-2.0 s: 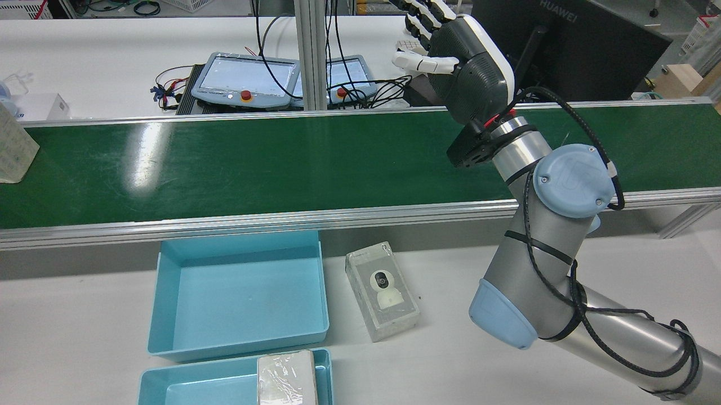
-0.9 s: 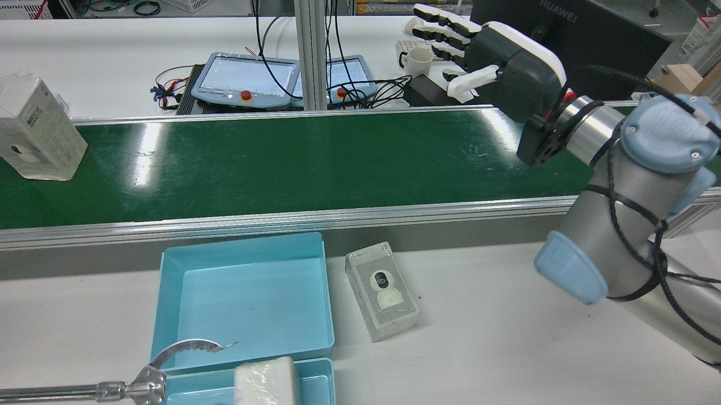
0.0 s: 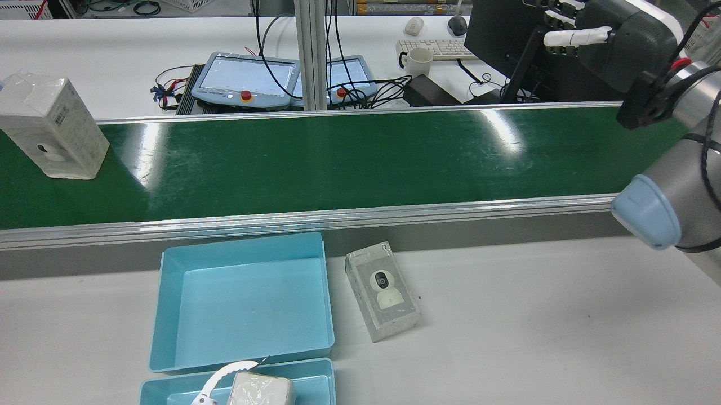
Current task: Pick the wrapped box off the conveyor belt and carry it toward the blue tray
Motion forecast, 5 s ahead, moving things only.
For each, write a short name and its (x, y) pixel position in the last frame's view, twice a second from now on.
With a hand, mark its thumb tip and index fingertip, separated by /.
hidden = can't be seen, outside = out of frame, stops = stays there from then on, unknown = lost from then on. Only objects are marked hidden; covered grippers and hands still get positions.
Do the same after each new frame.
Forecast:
plastic-wrapped white box with camera picture: (52, 126) (83, 125) (106, 124) (130, 123) (152, 122) (171, 121) (199, 120) (217, 119) (238, 119) (262, 118) (283, 117)
black and white robot hand: (545, 39)/(532, 0) (477, 38)/(465, 17) (469, 46)/(460, 24) (467, 44)/(458, 26) (464, 43)/(455, 27) (454, 44)/(442, 25) (450, 51)/(433, 14) (440, 74)/(421, 16) (428, 87)/(410, 28) (423, 92)/(408, 38) (419, 97)/(407, 45)

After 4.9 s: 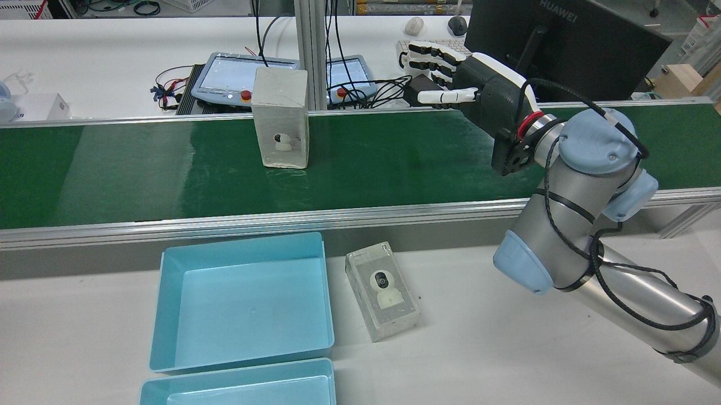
plastic-wrapped white box with camera picture: (281, 117) (294, 117) (313, 116) (342, 115) (356, 115) (375, 114) (388, 114) (396, 118) (378, 114) (316, 141) (243, 179)
black and white robot hand: (419, 97)/(407, 45) (419, 97)/(409, 46) (411, 105)/(402, 55) (400, 112)/(390, 65) (396, 112)/(386, 65) (392, 114)/(383, 69) (389, 116)/(382, 72) (391, 112)/(386, 76) (387, 79)/(373, 62) (323, 104)/(307, 79) (249, 177)/(232, 120)

